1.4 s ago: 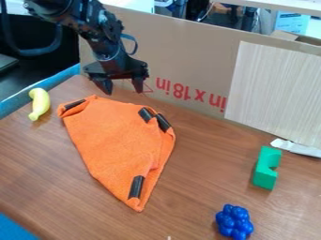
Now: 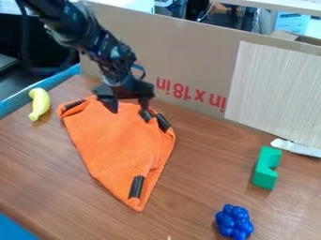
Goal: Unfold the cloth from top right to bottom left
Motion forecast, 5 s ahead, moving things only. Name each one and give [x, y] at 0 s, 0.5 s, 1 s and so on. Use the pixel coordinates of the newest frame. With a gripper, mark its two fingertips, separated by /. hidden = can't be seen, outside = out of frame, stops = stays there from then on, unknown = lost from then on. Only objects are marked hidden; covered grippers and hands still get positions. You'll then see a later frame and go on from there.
orange cloth: [120, 144] [120, 144] [120, 144] [121, 144] [121, 145] [121, 146] [121, 146] [116, 145] [104, 148] [87, 155] [79, 156]
robot gripper: [115, 113]/[145, 110] [126, 117]/[155, 114] [135, 119]/[160, 118] [146, 122]/[156, 121] [144, 118]/[150, 116] [122, 115]/[128, 114] [89, 121]/[96, 118] [57, 126]/[64, 123] [29, 131]/[36, 129] [8, 143]/[15, 141] [0, 143]/[2, 140]

